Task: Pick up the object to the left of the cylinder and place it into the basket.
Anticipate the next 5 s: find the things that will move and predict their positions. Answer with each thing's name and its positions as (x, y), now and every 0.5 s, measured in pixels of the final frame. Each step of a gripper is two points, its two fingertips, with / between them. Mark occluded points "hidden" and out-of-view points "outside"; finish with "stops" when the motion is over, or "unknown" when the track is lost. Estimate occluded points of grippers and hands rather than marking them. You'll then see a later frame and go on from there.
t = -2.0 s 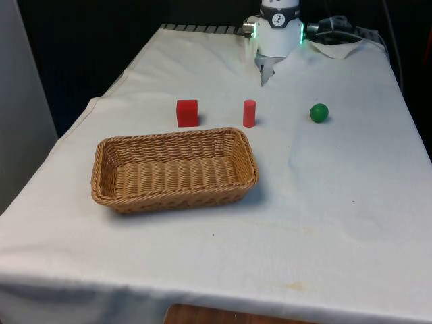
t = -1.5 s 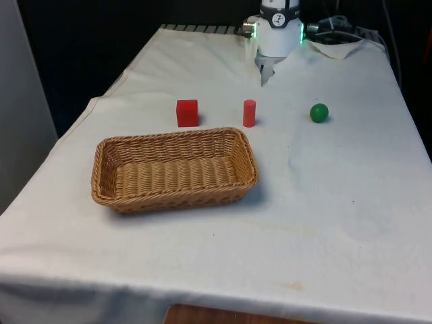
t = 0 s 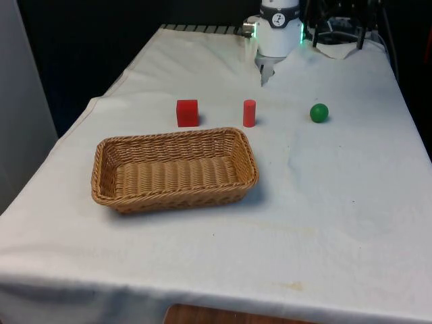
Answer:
green ball: (319, 113) (319, 113) (319, 113) (319, 113) (319, 113) (319, 113) (319, 113) (318, 113) (318, 108) (319, 102) (315, 101)
robot gripper: (314, 46)/(360, 48) (312, 65)/(356, 67) (308, 84)/(350, 85) (303, 96)/(343, 98) (299, 105)/(339, 107) (299, 109)/(338, 110) (297, 114)/(336, 116) (305, 120)/(330, 121) (307, 116)/(329, 117) (307, 110)/(329, 112) (302, 109)/(326, 111)

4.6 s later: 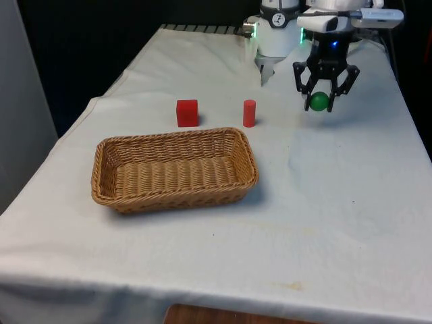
green ball: (319, 101) (314, 101) (304, 99) (287, 97) (263, 102) (238, 111) (213, 127) (188, 142) (183, 157) (182, 173) (189, 182)
robot gripper: (306, 109)/(329, 111) (301, 109)/(325, 111) (289, 107)/(315, 110) (272, 106)/(298, 110) (248, 110)/(275, 115) (223, 119)/(250, 125) (198, 134)/(225, 140) (173, 149)/(200, 155) (168, 162)/(196, 168) (160, 166)/(202, 174) (156, 155)/(207, 164)

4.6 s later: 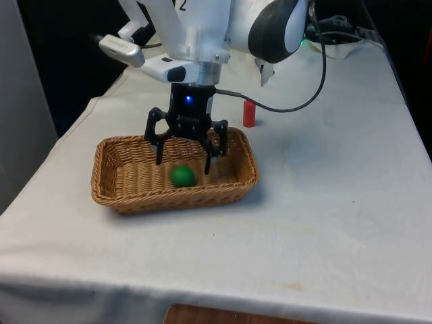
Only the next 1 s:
green ball: (182, 178) (190, 183) (193, 185)
robot gripper: (158, 164)/(207, 173) (156, 153)/(207, 161) (153, 133)/(206, 141)

